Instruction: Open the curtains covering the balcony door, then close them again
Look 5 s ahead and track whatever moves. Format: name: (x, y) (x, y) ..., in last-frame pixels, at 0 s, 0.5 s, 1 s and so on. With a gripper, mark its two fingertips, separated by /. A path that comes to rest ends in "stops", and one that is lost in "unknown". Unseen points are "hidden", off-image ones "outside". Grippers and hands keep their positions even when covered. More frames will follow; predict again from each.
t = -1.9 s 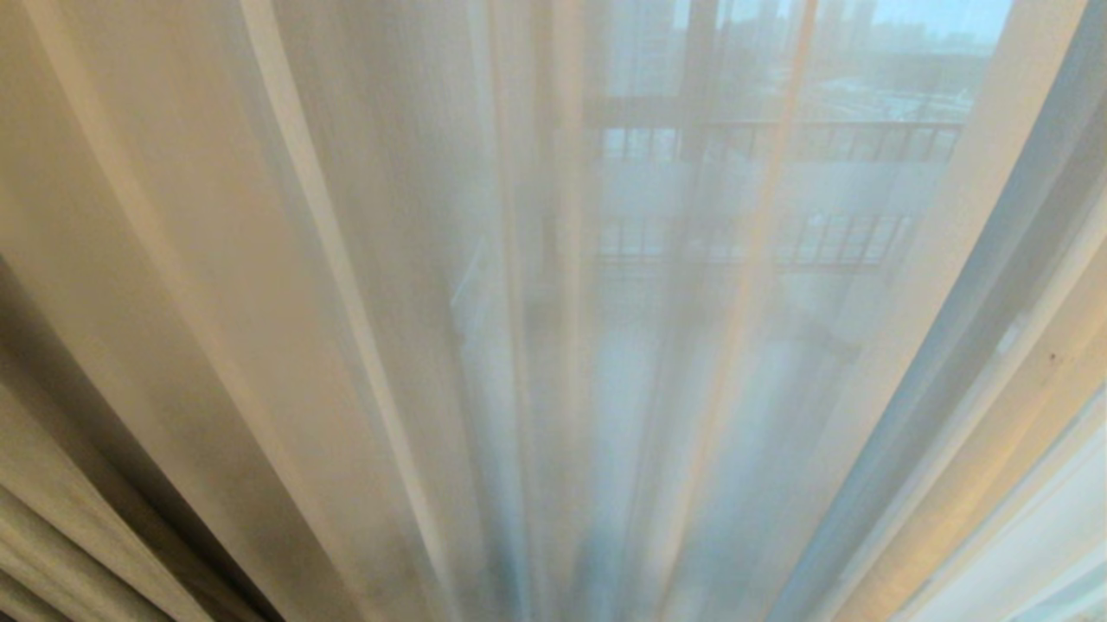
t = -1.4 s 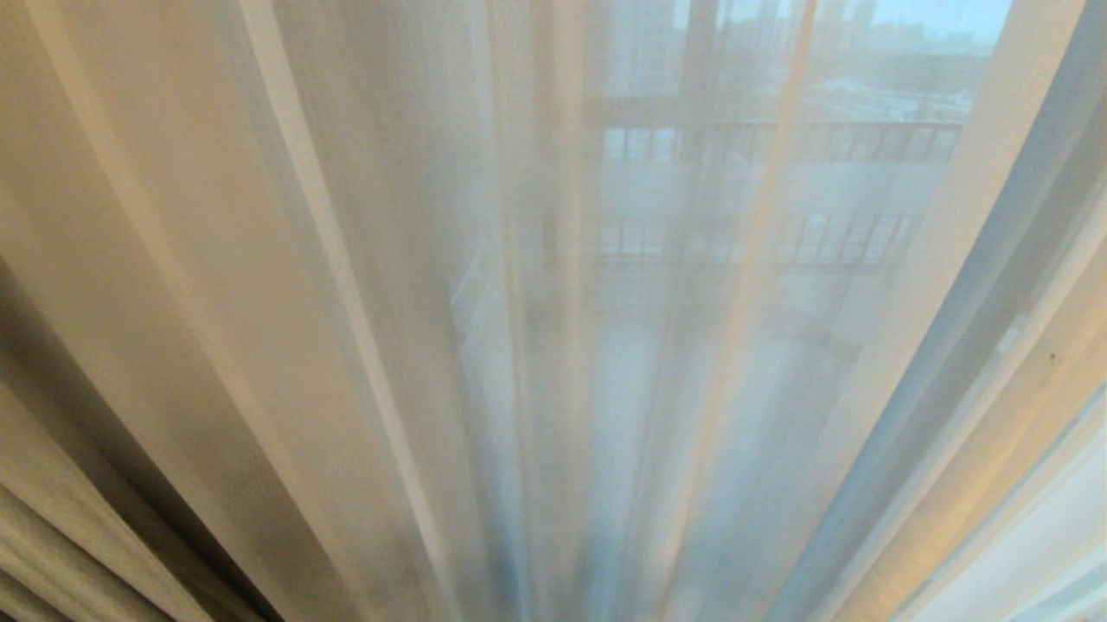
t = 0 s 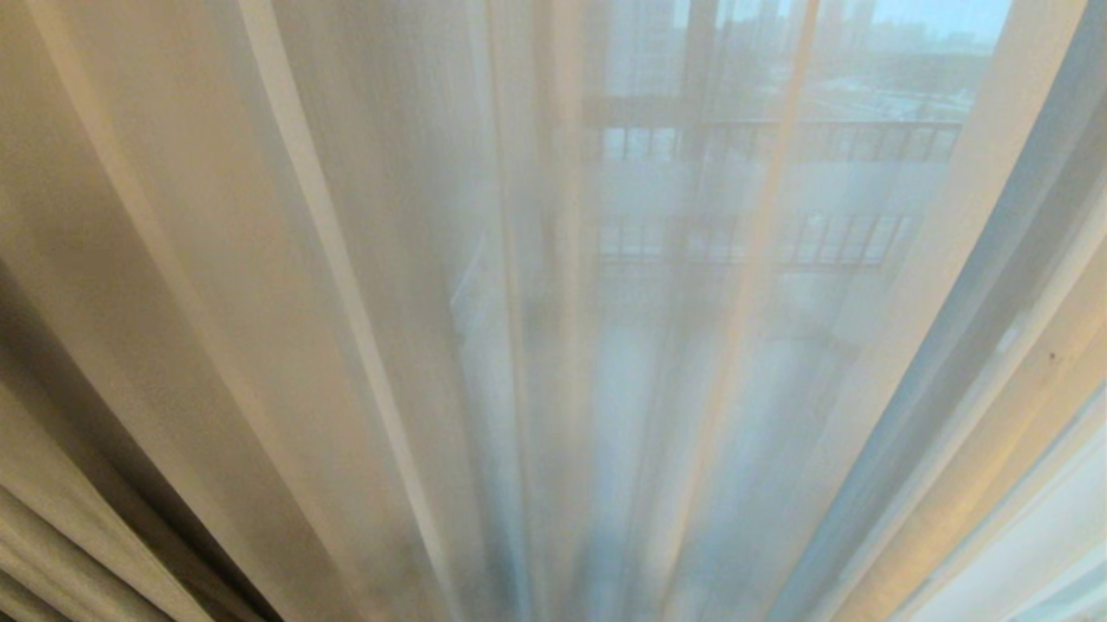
heavy brown curtain: (93, 505) (93, 505) (93, 505) (93, 505) (93, 505) (93, 504) (93, 503) (93, 502) (98, 486) (108, 458) (117, 429)

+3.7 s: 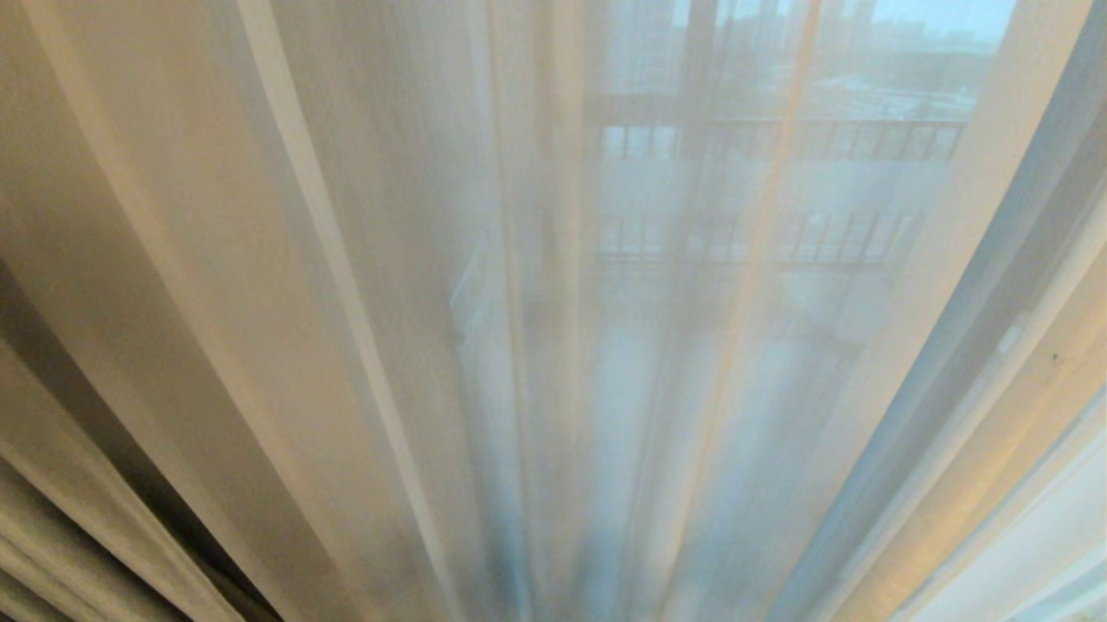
heavy brown curtain: (93, 501) (103, 473) (112, 444) (122, 416) (143, 387) (160, 370) (177, 355) (191, 345) (202, 339) (210, 335) (218, 332)

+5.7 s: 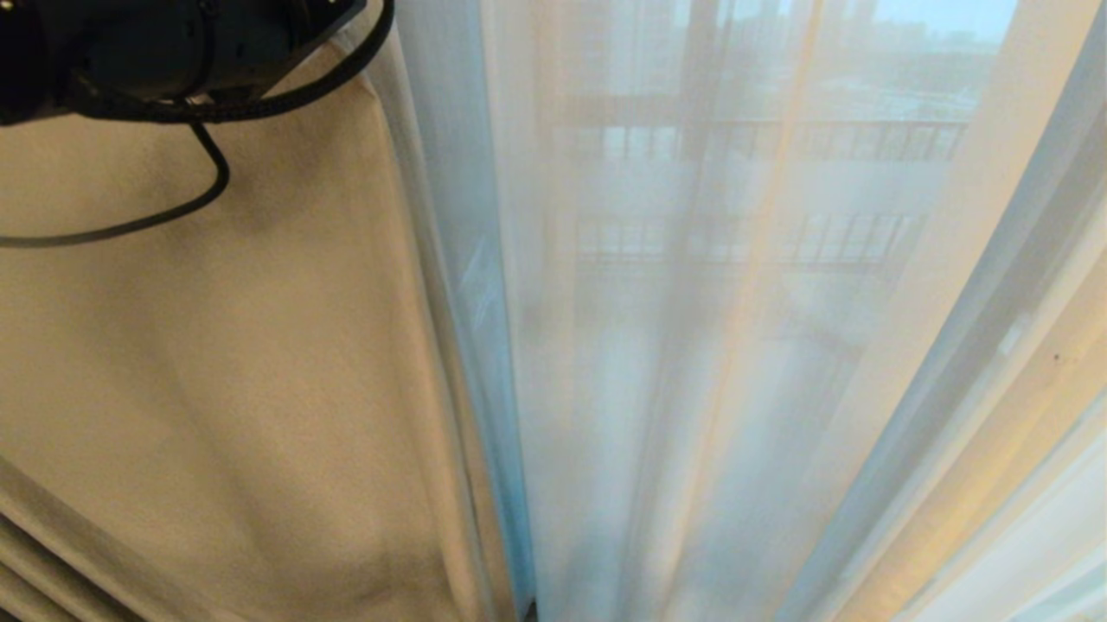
heavy brown curtain: (228, 328) (240, 327) (145, 431) (93, 511) (76, 541) (81, 530) (86, 520) (91, 509) stops
left gripper: (334, 21)/(343, 14) (387, 27)/(398, 20) (430, 34)/(441, 27) (360, 44)/(370, 37) outside outside outside outside outside outside outside

